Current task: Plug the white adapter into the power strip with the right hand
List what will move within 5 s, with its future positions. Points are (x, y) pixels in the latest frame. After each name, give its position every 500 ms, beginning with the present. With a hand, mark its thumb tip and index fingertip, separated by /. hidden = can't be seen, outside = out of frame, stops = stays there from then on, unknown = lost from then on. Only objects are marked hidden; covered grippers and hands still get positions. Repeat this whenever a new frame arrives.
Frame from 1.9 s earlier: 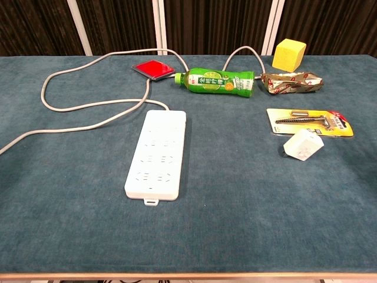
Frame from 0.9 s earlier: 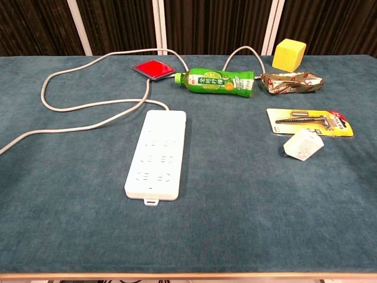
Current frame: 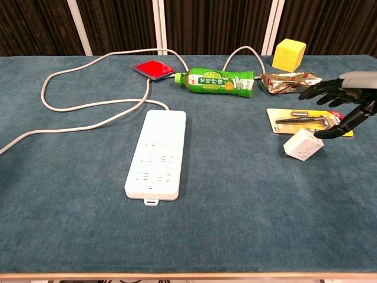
white adapter: (303, 144) (303, 144) (303, 144) (303, 144) (303, 144) (298, 137) (284, 123) (263, 112) (232, 108) (211, 109) (196, 111)
right robot hand: (315, 135)/(299, 98) (310, 145)/(297, 117) (307, 152)/(296, 128) (307, 149)/(298, 131) (304, 150)/(297, 131) (298, 141)/(292, 124) (283, 128)/(274, 111) (262, 118)/(251, 100) (231, 113)/(225, 95) (209, 115)/(206, 96) (194, 116)/(191, 97)

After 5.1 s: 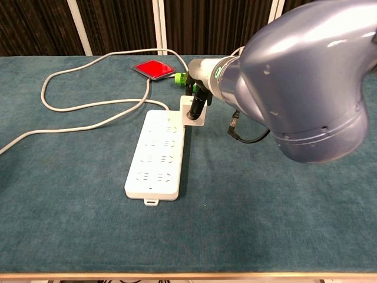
white adapter: (193, 111) (185, 115) (179, 116) (179, 118) (173, 120) (167, 121) (162, 123) (160, 125) (161, 126) (163, 125) (164, 124)
white power strip: (158, 155) (158, 155) (158, 155) (157, 156) (153, 157) (150, 159) (148, 160) (147, 162) (145, 164) stops
right robot hand: (191, 116)/(188, 97) (183, 120)/(180, 101) (177, 120)/(174, 102) (176, 123)/(172, 104) (170, 126)/(166, 106) (165, 130)/(160, 109) (161, 133)/(156, 112) (159, 136)/(153, 114) (159, 140)/(151, 114) (162, 145)/(150, 111) (171, 111)/(155, 66)

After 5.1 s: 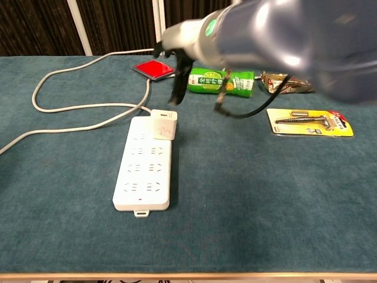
right robot hand: (173, 103)/(156, 55) (215, 89)/(203, 55) (220, 91)/(219, 78) (219, 85)/(216, 77) (212, 112)/(206, 103) (187, 123)/(181, 114) (165, 121)/(160, 112) (157, 122)/(151, 112) (153, 125)/(147, 114) (151, 127)/(145, 116) (146, 130)/(141, 118)

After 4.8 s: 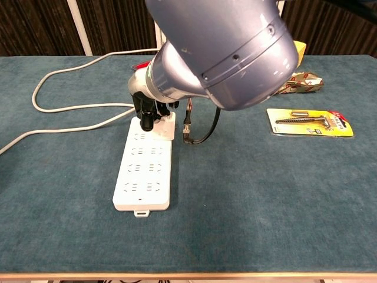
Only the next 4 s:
right robot hand: (147, 129)/(141, 118) (146, 131)/(140, 119) (143, 132)/(137, 120) (140, 132)/(134, 120) (138, 120)/(133, 109) (150, 75)/(147, 61) (206, 53)/(198, 21) (263, 90)/(234, 24) outside

